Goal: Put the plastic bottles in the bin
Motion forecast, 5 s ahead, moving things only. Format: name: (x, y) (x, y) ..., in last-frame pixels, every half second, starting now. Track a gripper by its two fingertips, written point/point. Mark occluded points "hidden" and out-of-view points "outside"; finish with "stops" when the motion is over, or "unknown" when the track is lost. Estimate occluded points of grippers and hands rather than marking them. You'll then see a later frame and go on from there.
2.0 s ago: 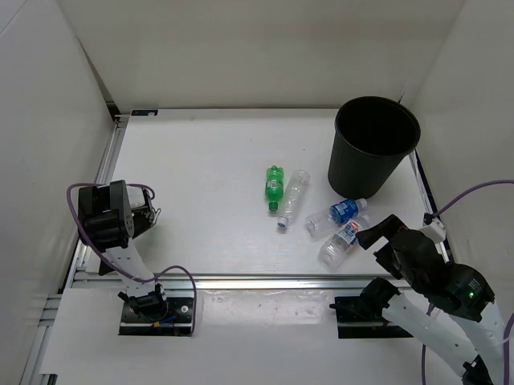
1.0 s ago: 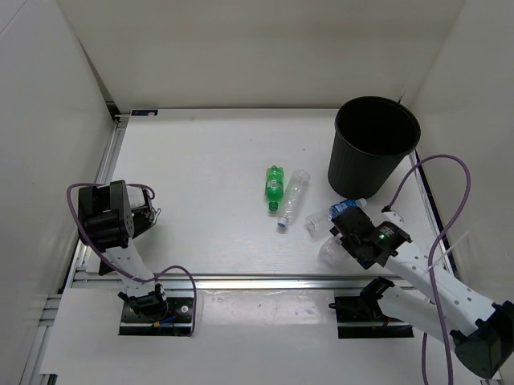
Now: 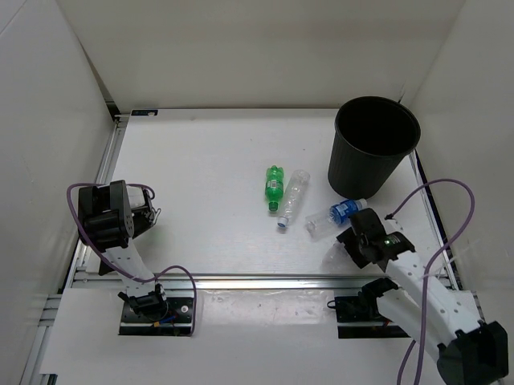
clear bottle with blue label: (335, 217) (336, 221) (336, 217) (337, 220) (337, 219) (337, 220) (337, 220) (339, 222) (350, 226) (394, 164) (371, 139)
clear bottle with white, blue and orange label: (345, 246) (360, 223) (380, 156) (390, 120) (362, 156) stops
robot's left gripper: (99, 274)/(100, 253) (99, 274)/(100, 253) (99, 273)/(100, 253) (97, 245)/(103, 228) (126, 177)/(146, 155) (195, 174)/(226, 172) (212, 178)/(241, 180) (209, 183)/(238, 185) (200, 184)/(229, 182) (205, 190)/(232, 187) (220, 179)/(246, 176)
robot's right gripper: (341, 240)/(352, 256) (355, 219)/(367, 235) (372, 152)/(390, 166) (393, 96)/(413, 110) (384, 101)/(411, 121) (356, 189)/(376, 211) (339, 206)/(357, 229) (336, 211)/(350, 230) (346, 229)/(353, 239) (400, 140)/(409, 152) (387, 111)/(408, 134)

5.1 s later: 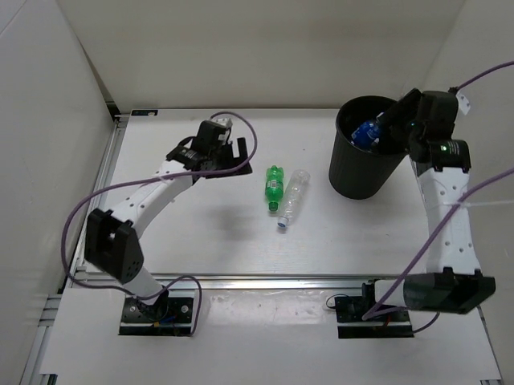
green bottle: (275, 188) (275, 188) (275, 188) (275, 187) (274, 186) (267, 187) (274, 177) (290, 152) (342, 93) (356, 103) (358, 100)
clear unlabelled bottle: (293, 198) (293, 198) (295, 199) (302, 201) (293, 195) (300, 203) (315, 218) (323, 225) (326, 222) (328, 223) (324, 236)
robot's left gripper: (225, 173)/(251, 170) (253, 179)/(276, 178) (264, 182)/(286, 181) (282, 131)/(291, 130) (269, 151)/(293, 154) (263, 170)/(286, 175) (265, 178)/(281, 181) (289, 131)/(307, 134) (338, 69)/(354, 70) (349, 86)/(363, 83) (348, 86)/(368, 83)
robot's right gripper: (384, 115)/(406, 139) (393, 128)/(414, 150) (380, 148)/(400, 168) (381, 152)/(399, 173) (379, 158)/(397, 179) (378, 160)/(397, 180) (375, 164)/(394, 184) (374, 167)/(392, 187) (397, 169)/(413, 187) (408, 179)/(428, 188) (397, 173)/(418, 182)

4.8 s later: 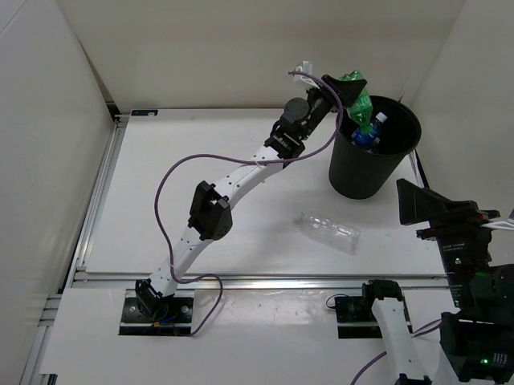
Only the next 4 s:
clear unlabelled bottle: (328, 232) (317, 241) (299, 245) (286, 243) (291, 232) (345, 145) (354, 106) (352, 120) (357, 138)
robot's left gripper: (351, 83)/(364, 79) (347, 94)/(368, 92) (301, 165)/(326, 165) (273, 228)/(299, 228) (283, 233)/(301, 234) (354, 107)/(375, 111) (348, 102)/(366, 104) (339, 92)/(362, 94) (236, 127)/(266, 129)
robot's right gripper: (402, 177)/(424, 185) (392, 170)/(413, 179) (387, 185)/(408, 192) (388, 193)/(409, 200) (391, 193)/(413, 201) (396, 192)/(418, 201) (403, 194)/(429, 200) (399, 190)/(425, 197) (373, 162)/(399, 178)

